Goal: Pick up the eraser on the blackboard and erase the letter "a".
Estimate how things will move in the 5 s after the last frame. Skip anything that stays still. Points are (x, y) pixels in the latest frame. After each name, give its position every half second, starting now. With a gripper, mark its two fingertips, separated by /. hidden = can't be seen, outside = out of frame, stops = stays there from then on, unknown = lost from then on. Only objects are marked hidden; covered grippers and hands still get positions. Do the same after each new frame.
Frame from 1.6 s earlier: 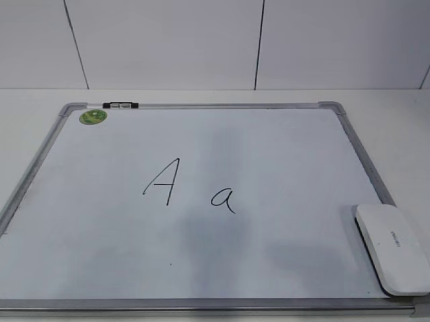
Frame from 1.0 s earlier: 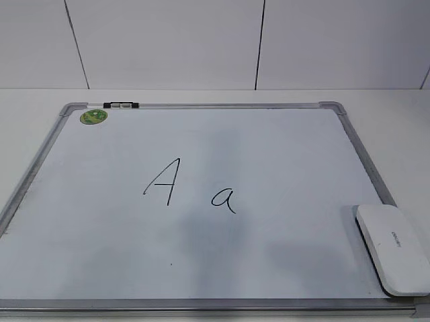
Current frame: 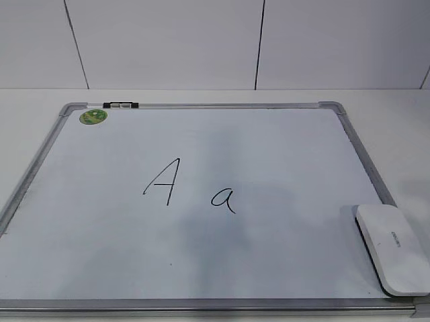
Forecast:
right gripper: outside outside outside outside outside (384, 242)/(429, 245) (379, 240)/(429, 243) (374, 237)/(429, 241) (369, 235)/(428, 238) (368, 239)/(427, 241) (367, 243)/(426, 244)

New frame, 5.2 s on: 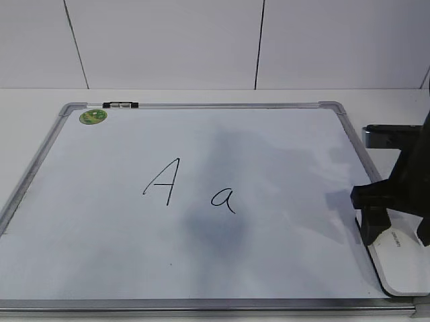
white board eraser: (394, 250) (394, 250) (394, 250) (393, 250) (393, 250) (392, 232) (389, 210) (378, 193) (371, 198) (363, 202) (356, 201)
right gripper: (366, 245)/(425, 246) (363, 248)/(425, 248) (363, 249)/(424, 249) (365, 249)/(423, 248) (366, 249)/(423, 248) (364, 231)/(421, 229) (360, 209)/(417, 208) (350, 192)/(406, 191) (342, 196)/(398, 194) (334, 200)/(390, 196) (328, 200)/(383, 196)

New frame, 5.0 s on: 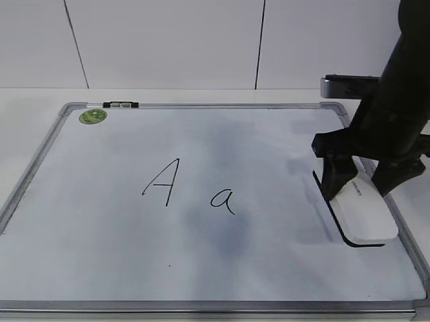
white board eraser: (355, 201) (345, 202) (343, 202) (343, 202) (343, 202) (343, 202) (342, 202) (324, 198) (272, 182) (252, 200) (250, 205)
left gripper: outside outside (14, 156)/(0, 158) (19, 164)/(3, 166) (25, 173)/(6, 175) (29, 179)/(10, 182) (29, 180)/(16, 182) stops
right gripper: (327, 200)/(383, 196) (318, 200)/(372, 195) (316, 201)/(370, 195) (316, 201)/(370, 195) (316, 201)/(370, 195) (316, 201)/(370, 195) (315, 202)/(368, 196) (299, 199)/(350, 190) (250, 185)/(294, 170) (230, 207)/(271, 188) (230, 213)/(269, 192)

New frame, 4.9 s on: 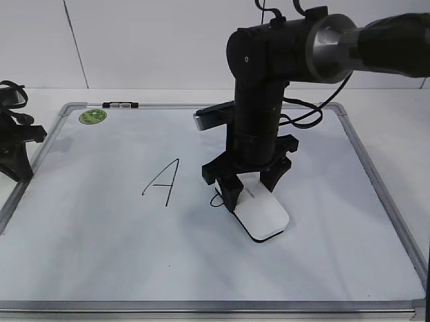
white board eraser: (251, 205) (243, 210) (234, 215) (245, 207) (266, 171) (293, 138) (339, 122) (360, 134) (357, 154) (355, 162) (354, 165)
right gripper: (231, 212)/(271, 192) (222, 217)/(262, 196) (213, 222)/(254, 200) (223, 214)/(264, 194) (243, 175)/(287, 159) (268, 140)/(316, 127) (314, 123)/(363, 115) (336, 134)/(384, 129) (334, 154)/(379, 150) (332, 162)/(377, 158) (332, 165)/(376, 161)

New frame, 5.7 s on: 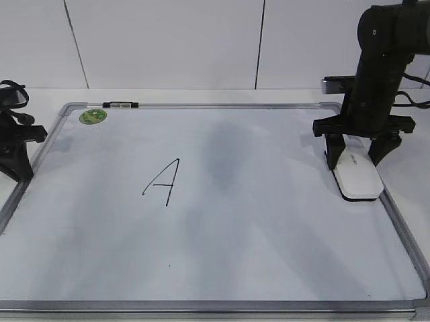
right gripper: (331, 170)/(375, 166) (331, 166)/(376, 163) (335, 150)/(381, 147) (340, 128)/(388, 127) (375, 52)/(426, 54) outside outside outside outside outside outside

